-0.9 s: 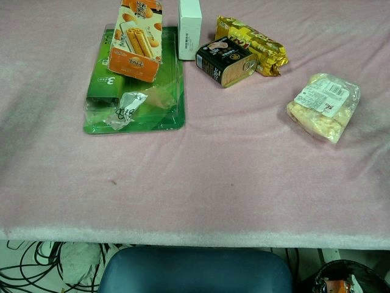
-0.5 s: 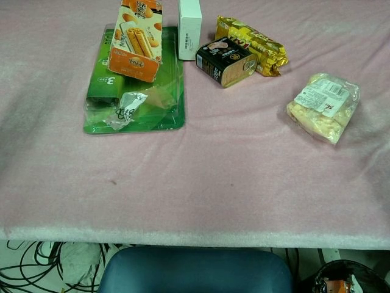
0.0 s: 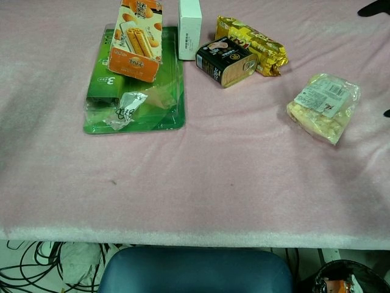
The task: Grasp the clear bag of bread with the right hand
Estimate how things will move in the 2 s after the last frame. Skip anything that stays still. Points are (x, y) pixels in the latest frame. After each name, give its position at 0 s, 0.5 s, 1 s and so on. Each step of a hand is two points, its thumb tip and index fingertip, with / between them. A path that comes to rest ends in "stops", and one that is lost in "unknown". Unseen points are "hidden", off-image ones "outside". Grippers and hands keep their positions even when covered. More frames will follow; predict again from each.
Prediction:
clear bag of bread: (324, 107) (323, 108) (325, 106) (353, 80) (388, 26)
right robot hand: (384, 114)/(358, 13) (324, 133)/(296, 63) (310, 124)/(296, 88) (318, 89)/(328, 70) outside

